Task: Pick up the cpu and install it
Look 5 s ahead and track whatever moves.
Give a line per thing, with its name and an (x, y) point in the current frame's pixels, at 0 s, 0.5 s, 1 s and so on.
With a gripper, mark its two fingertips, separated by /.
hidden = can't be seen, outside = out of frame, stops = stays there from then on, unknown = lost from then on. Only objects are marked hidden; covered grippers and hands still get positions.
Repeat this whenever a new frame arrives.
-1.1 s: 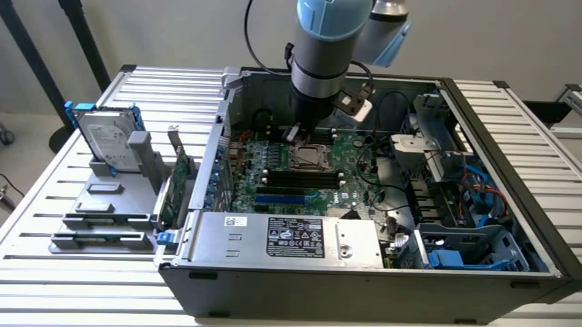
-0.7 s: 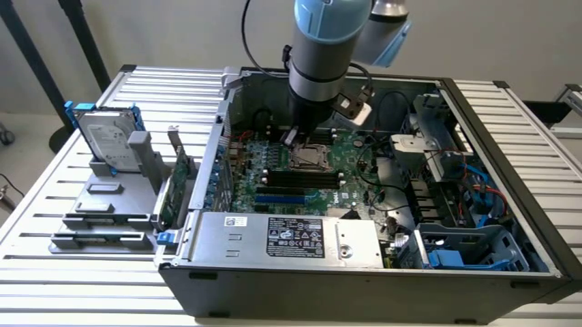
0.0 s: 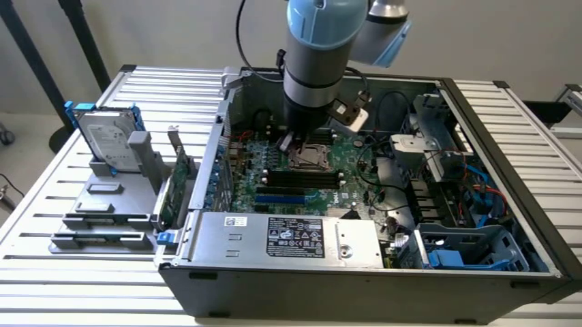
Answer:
gripper: (299, 152)/(299, 152) (298, 155)/(298, 154) (296, 155)/(296, 155) (294, 157)/(294, 156) (291, 159)/(291, 159) (287, 160)/(287, 160) (286, 162)/(286, 162) stops

